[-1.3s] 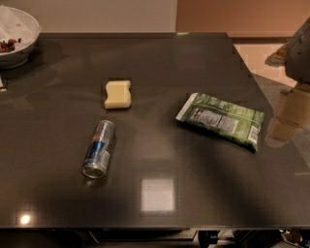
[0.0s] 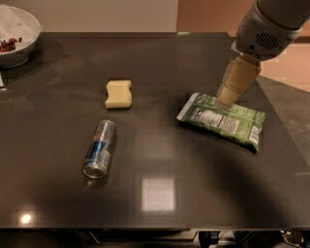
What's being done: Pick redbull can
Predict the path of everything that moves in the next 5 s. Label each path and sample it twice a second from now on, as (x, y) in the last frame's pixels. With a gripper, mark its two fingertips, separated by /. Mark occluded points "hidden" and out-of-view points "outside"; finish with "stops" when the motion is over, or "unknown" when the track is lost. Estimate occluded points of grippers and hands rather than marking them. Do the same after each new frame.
robot gripper: (220, 107)/(234, 48) (185, 95)/(217, 48) (156, 89)/(199, 53) (137, 90)/(190, 56) (129, 90)/(186, 57) (117, 94)/(178, 62) (97, 99)/(165, 70) (75, 112)/(150, 87) (61, 131)/(140, 108) (59, 147)/(138, 124) (60, 157)/(139, 137)

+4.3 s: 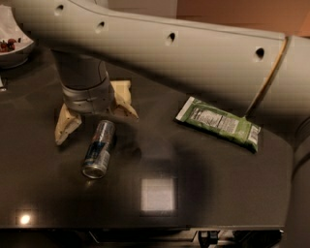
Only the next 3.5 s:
blue and silver Red Bull can: (99, 149) (99, 149) (100, 149) (100, 146) (102, 136) (97, 119) (92, 102) (88, 90)
robot gripper: (58, 144)/(138, 119) (60, 154)/(139, 132) (72, 158)/(130, 144) (85, 155)/(120, 148) (88, 143)/(117, 138) (81, 127)/(112, 122) (75, 111)/(107, 106) (70, 101)/(104, 95)

